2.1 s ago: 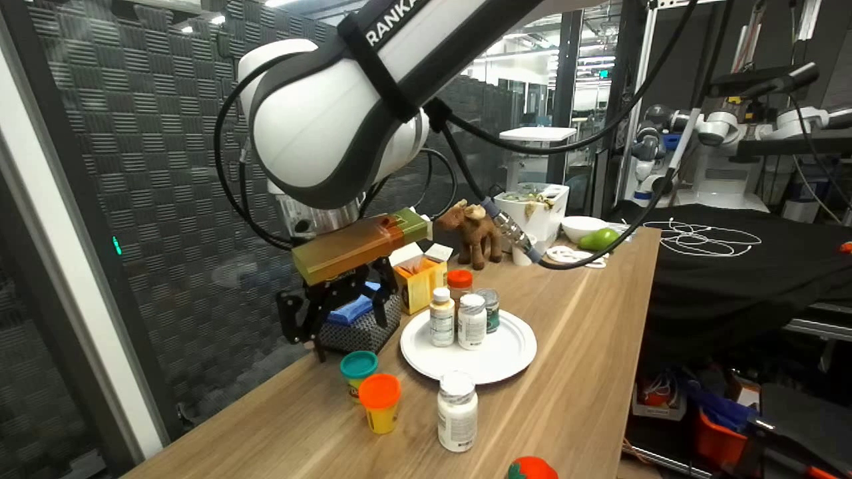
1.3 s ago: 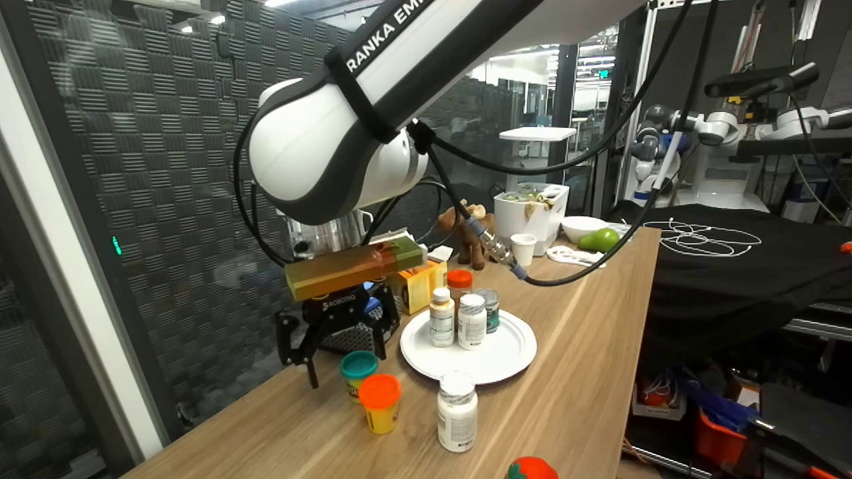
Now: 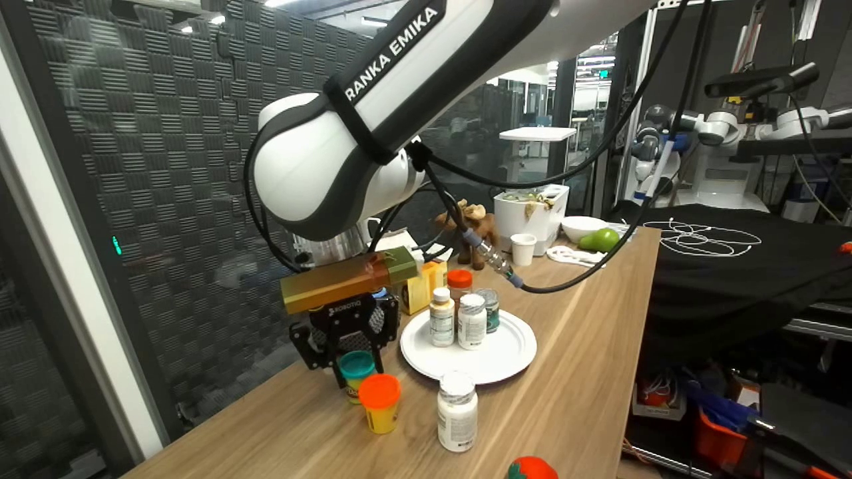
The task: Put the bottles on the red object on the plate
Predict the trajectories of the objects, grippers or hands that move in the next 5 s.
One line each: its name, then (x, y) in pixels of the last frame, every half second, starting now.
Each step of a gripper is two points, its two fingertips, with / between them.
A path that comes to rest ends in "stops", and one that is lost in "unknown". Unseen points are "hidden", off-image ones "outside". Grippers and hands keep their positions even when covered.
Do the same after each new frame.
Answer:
play-doh tub with teal lid: (358, 375) (355, 372) (386, 357) (413, 346) (432, 342) (441, 345) stops
gripper: (379, 370)/(345, 383) (374, 367)/(339, 377) (406, 356)/(372, 362) (436, 345)/(404, 347) (450, 342)/(419, 343) (459, 343)/(429, 344) (469, 341)/(415, 342) (449, 334)/(388, 343) (420, 343)/(357, 369) (395, 351)/(342, 390) (382, 370)/(333, 416)

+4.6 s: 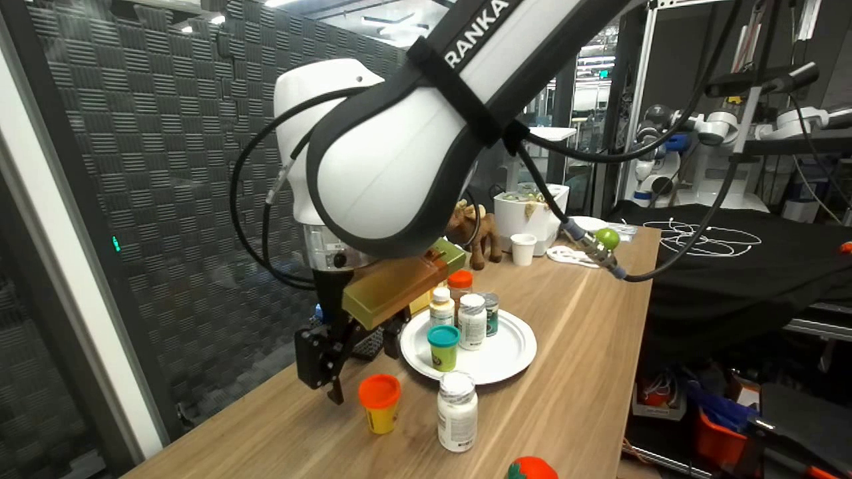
yellow tub with orange lid: (379, 403) (379, 403) (379, 403) (379, 403) (382, 402) (389, 389) (422, 376) (454, 354) (480, 322) (473, 326) (468, 338)
white bottle with purple label: (457, 412) (457, 412) (457, 412) (457, 412) (457, 412) (457, 412) (464, 412) (472, 410) (478, 405) stops
gripper: (390, 355)/(339, 396) (382, 371)/(334, 419) (388, 369)/(341, 415) (396, 366)/(352, 410) (392, 379)/(367, 405) (397, 367)/(371, 392) (430, 355)/(400, 378) (485, 334)/(450, 349) (499, 306)/(465, 314) (489, 312)/(458, 319) (479, 334)/(449, 341)

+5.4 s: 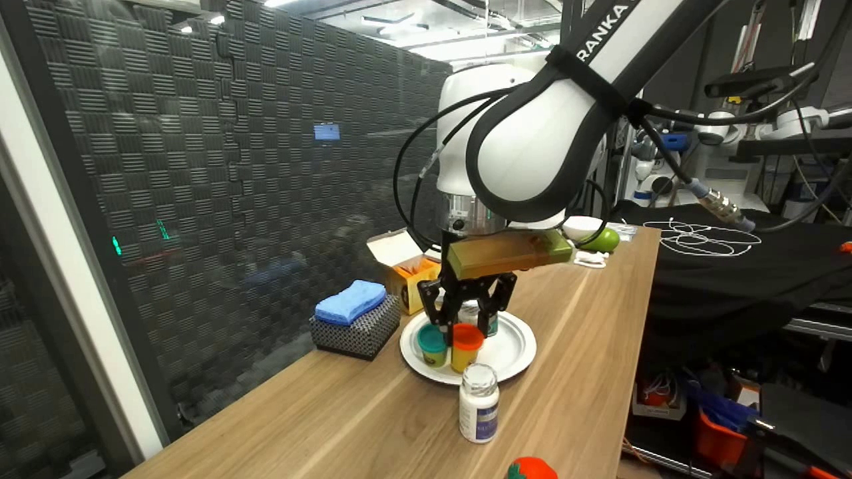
gripper: (480, 336)/(450, 343) (487, 330)/(456, 337) (494, 321)/(441, 332) (492, 321)/(435, 341) (512, 326)/(450, 359) (509, 347)/(454, 382) (495, 359)/(444, 396) (491, 367)/(438, 409) (499, 376)/(449, 416) (494, 385)/(465, 407) (499, 374)/(469, 393)

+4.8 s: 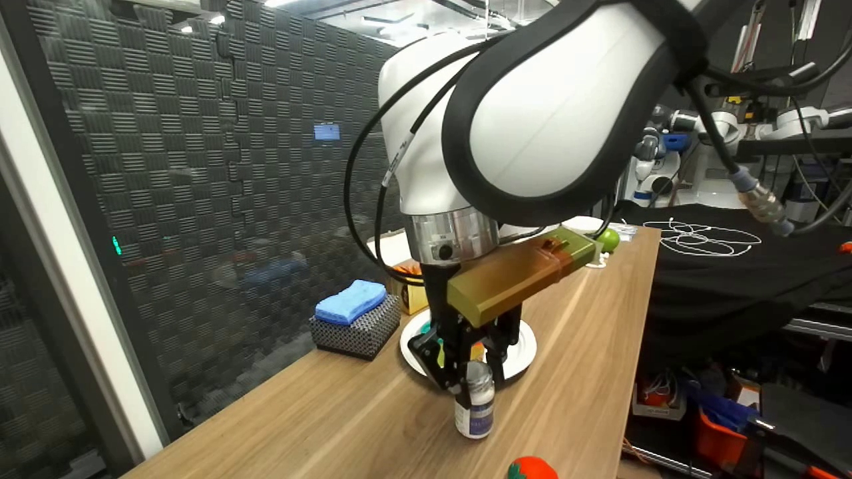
white bottle with purple label: (474, 400) (502, 373) (524, 345) (522, 326) (514, 320) (505, 320) (501, 321) (499, 323) (499, 323) hidden hidden
gripper: (495, 381)/(466, 401) (525, 358)/(492, 373) (545, 335)/(513, 343) (542, 316)/(511, 321) (533, 312)/(503, 315) (521, 311)/(492, 312) (521, 313)/(489, 315) (532, 309)/(476, 312) (533, 316)/(467, 324) (528, 377)/(454, 399) (525, 413)/(457, 444)

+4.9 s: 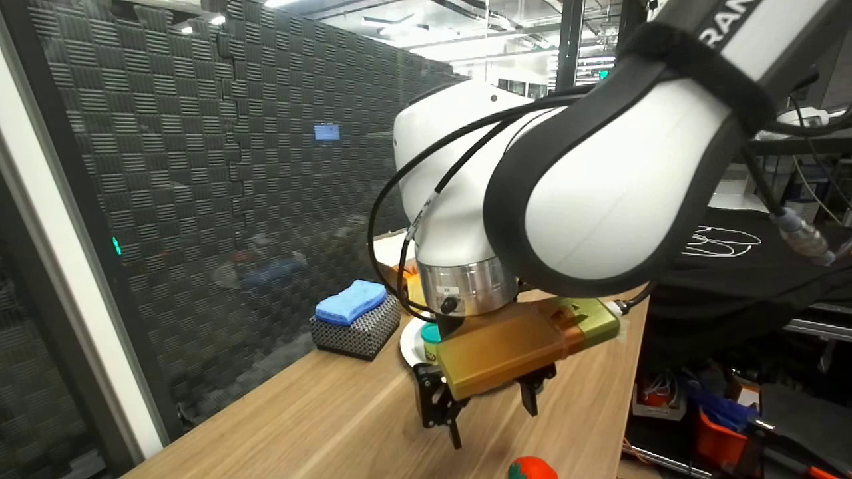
red toy strawberry: (531, 475) (531, 475) (531, 475) (531, 475) hidden (527, 475) (526, 452) (530, 390) (527, 352) (517, 335) (502, 350)
gripper: (526, 410)/(458, 440) (526, 429)/(458, 466) (545, 437)/outside (550, 444)/outside (563, 467)/outside outside (551, 466)/outside (552, 396)/(511, 407) (555, 361)/(517, 365) (539, 349)/(502, 350) (540, 336)/(488, 337)

